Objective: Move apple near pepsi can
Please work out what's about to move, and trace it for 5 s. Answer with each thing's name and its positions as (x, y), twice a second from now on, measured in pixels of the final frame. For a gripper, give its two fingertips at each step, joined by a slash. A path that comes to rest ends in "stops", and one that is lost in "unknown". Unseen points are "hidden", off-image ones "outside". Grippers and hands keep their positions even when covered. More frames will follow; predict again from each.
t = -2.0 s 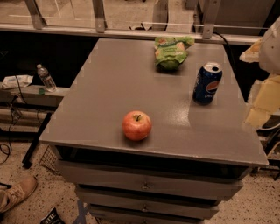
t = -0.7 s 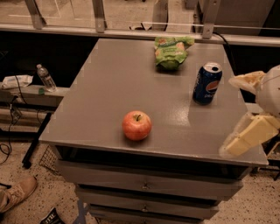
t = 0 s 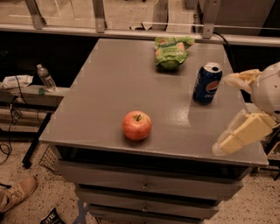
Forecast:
robot gripper: (216, 151)/(224, 80) (193, 154)/(215, 86) (171, 157)/(205, 91) (141, 156)/(185, 100) (129, 153)/(174, 105) (124, 151)/(170, 110) (123, 152)/(171, 113) (123, 151)/(172, 114) (122, 150)/(172, 112) (118, 148)/(167, 109) (112, 147)/(159, 106)

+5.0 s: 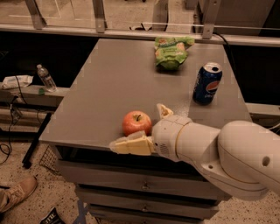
red apple: (137, 126) (135, 126) (136, 123) (150, 126) (169, 130) (177, 129) (198, 127) (202, 117) (207, 104) (212, 107) (214, 107)
robot gripper: (112, 147)/(159, 106) (116, 135)/(146, 109) (118, 128)/(142, 108) (134, 130)/(157, 112) (153, 133)/(177, 117) (160, 132)/(185, 116) (181, 129)/(206, 114) (186, 119)/(211, 105) (190, 104)/(216, 92) (195, 107)/(220, 96) (197, 107)/(223, 97)

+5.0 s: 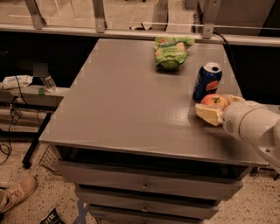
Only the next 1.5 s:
robot gripper: (197, 107)/(223, 97) (198, 108)/(224, 97) (199, 107)/(226, 97) (200, 107)/(229, 97)

